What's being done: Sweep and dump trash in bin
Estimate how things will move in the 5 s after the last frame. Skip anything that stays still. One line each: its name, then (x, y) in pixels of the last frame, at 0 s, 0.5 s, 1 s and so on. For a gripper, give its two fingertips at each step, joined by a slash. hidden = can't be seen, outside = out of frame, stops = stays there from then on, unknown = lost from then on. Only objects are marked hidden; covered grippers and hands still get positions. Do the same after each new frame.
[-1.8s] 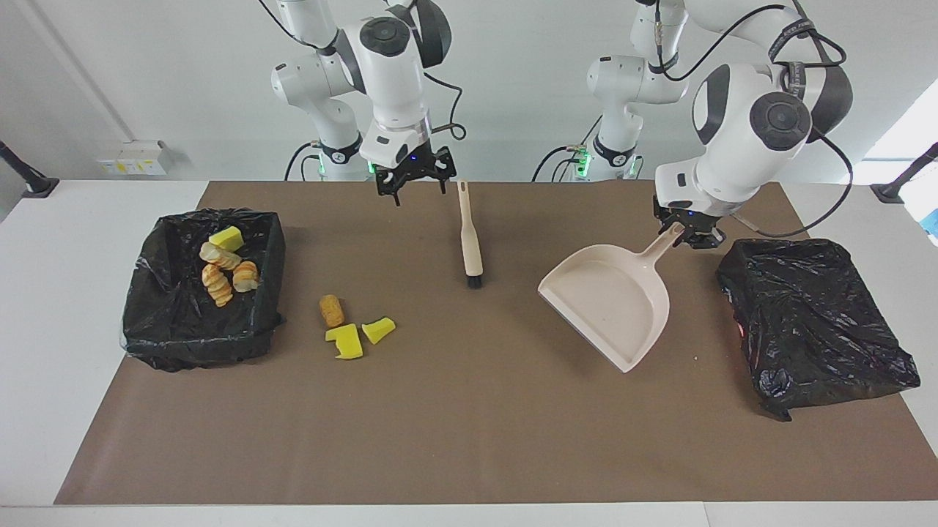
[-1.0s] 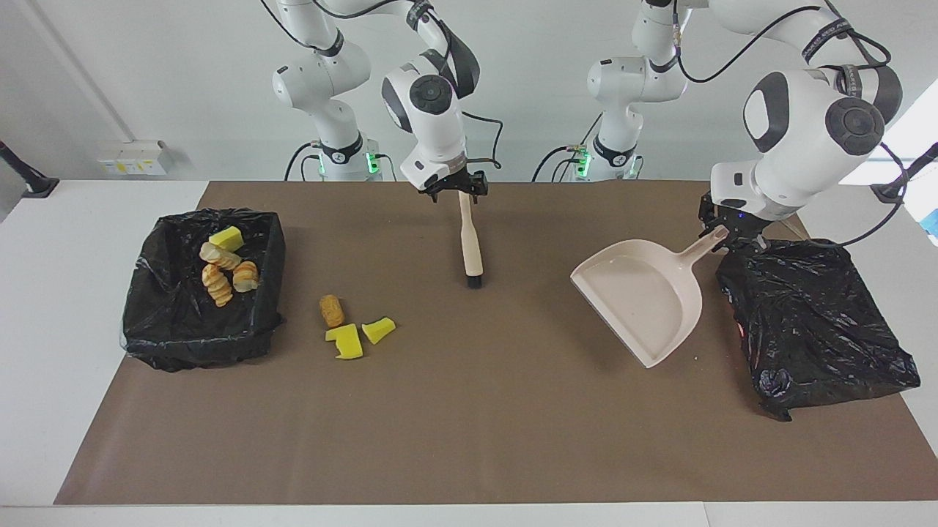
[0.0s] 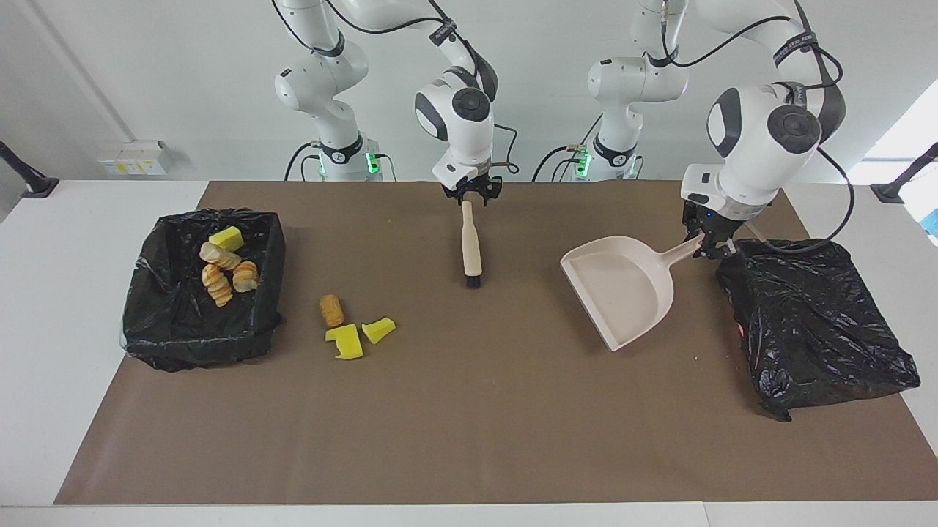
beige hand brush: (471, 239) (471, 240) (459, 242) (440, 244) (373, 266) (316, 293) (329, 306) (382, 307) (430, 302) (467, 293) (476, 281)
beige dustpan: (621, 287) (613, 288) (608, 294) (600, 296) (565, 302) (534, 308) (526, 308) stops
brown bread roll: (331, 310) (331, 310) (331, 310) (331, 310) (331, 310) (331, 310) (349, 310) (398, 306) (446, 301) (492, 297) (536, 296)
larger yellow sponge piece: (346, 341) (346, 341) (346, 341) (346, 341) (346, 341) (346, 341) (360, 346) (406, 350) (451, 348) (488, 343) (522, 342)
smaller yellow sponge piece: (378, 329) (378, 329) (378, 329) (378, 329) (378, 329) (378, 329) (387, 329) (423, 329) (464, 328) (504, 324) (544, 321)
robot's left gripper: (689, 244)/(698, 255) (680, 250)/(688, 261) (674, 258)/(682, 269) (649, 258)/(656, 270) (604, 267)/(611, 278) (591, 268)/(598, 278) (583, 266)/(590, 276) stops
robot's right gripper: (460, 203)/(485, 204) (458, 207)/(478, 209) (456, 208)/(466, 209) (404, 211)/(414, 212) (330, 241)/(342, 243) (310, 263)/(321, 264) (341, 271)/(352, 270) (381, 268)/(391, 267) (431, 261)/(442, 259) (479, 246)/(489, 244) (460, 238)/(471, 236)

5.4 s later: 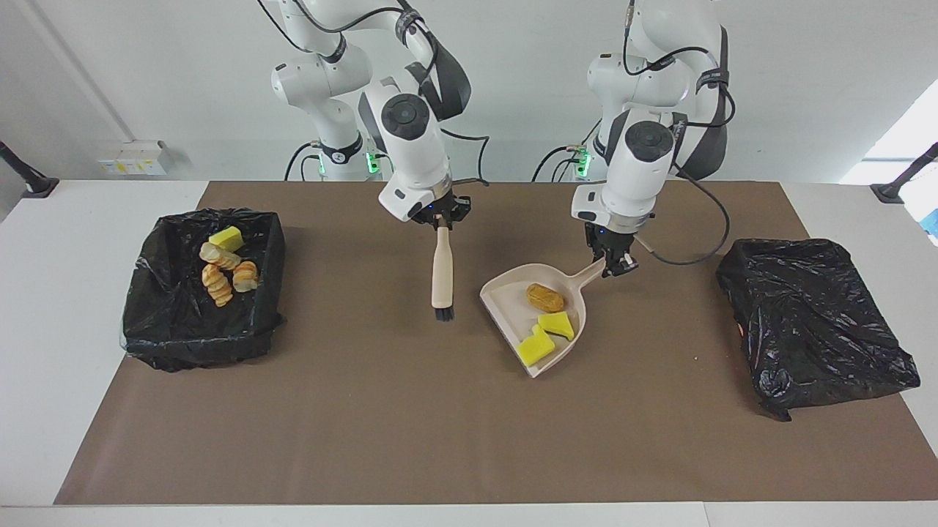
beige hand brush: (443, 271) (481, 236) (509, 223) stops
beige dustpan: (536, 313) (606, 296) (686, 277) (732, 268) (819, 255) (870, 269) (869, 275) (894, 274) (906, 273) (870, 277) (838, 282)
brown bread roll: (545, 297) (611, 278) (690, 261) (735, 250) (821, 237) (816, 259) (774, 293) (772, 291) (772, 291) hidden hidden
larger yellow sponge piece: (535, 346) (607, 330) (688, 309) (733, 298) (824, 283) (851, 298) (816, 307) (815, 300) (822, 299) hidden hidden
smaller yellow sponge piece: (555, 324) (628, 308) (707, 290) (752, 281) (841, 265) (870, 278) (830, 285) (811, 271) (816, 274) hidden hidden
robot's left gripper: (600, 265)/(608, 275) (674, 245)/(685, 256) (762, 228)/(773, 239) (866, 208)/(879, 219) (920, 209)/(936, 219) outside outside outside outside outside (823, 202)/(845, 208)
robot's right gripper: (439, 227)/(451, 226) (476, 198)/(486, 198) (500, 194)/(509, 193) (500, 198)/(510, 198) (490, 192)/(519, 192) (443, 184)/(484, 181) (364, 203)/(411, 194) (266, 215)/(320, 207) (215, 204)/(270, 205) (229, 192)/(281, 193) (232, 192)/(285, 193)

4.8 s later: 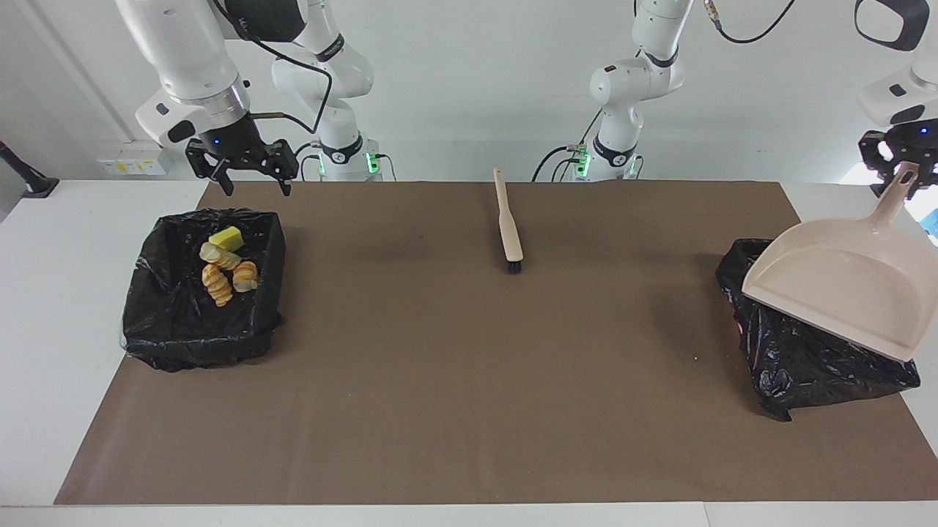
beige dustpan: (847, 280) (824, 287) (654, 306) (536, 344) (512, 359) (512, 362) (496, 356) stops
robot's left gripper: (870, 193)/(893, 198) (723, 214)/(742, 218) (596, 237)/(613, 240) (524, 271)/(539, 273) (512, 285)/(526, 287) (509, 290)/(522, 291) (491, 287)/(504, 289) (492, 289)/(505, 290) (490, 290)/(515, 291) (517, 294)/(558, 293) (592, 285)/(636, 284)

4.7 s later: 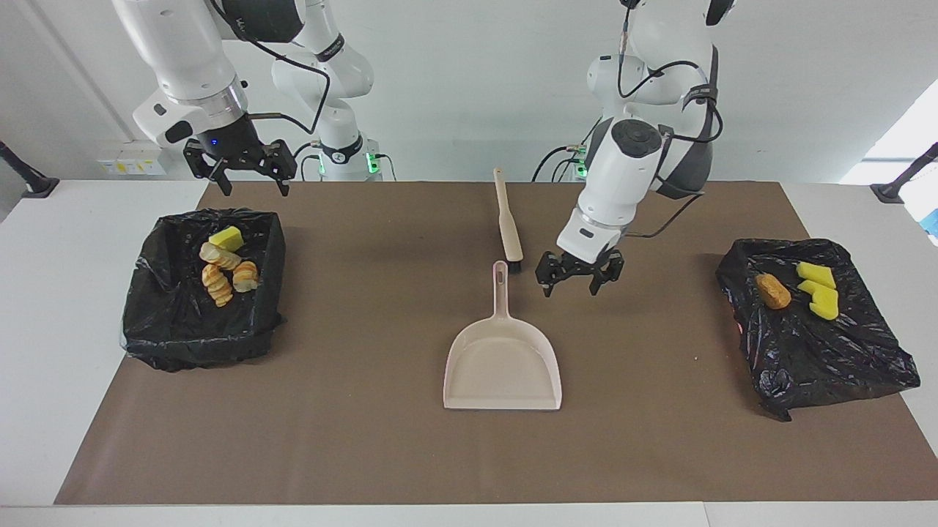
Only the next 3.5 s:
robot's left gripper: (548, 294)/(591, 292) (620, 263)/(665, 263) (662, 237)/(709, 236) (709, 206)/(758, 205) (726, 189)/(775, 187) (723, 186)/(773, 184) (735, 176)/(786, 176) (725, 167)/(776, 169)

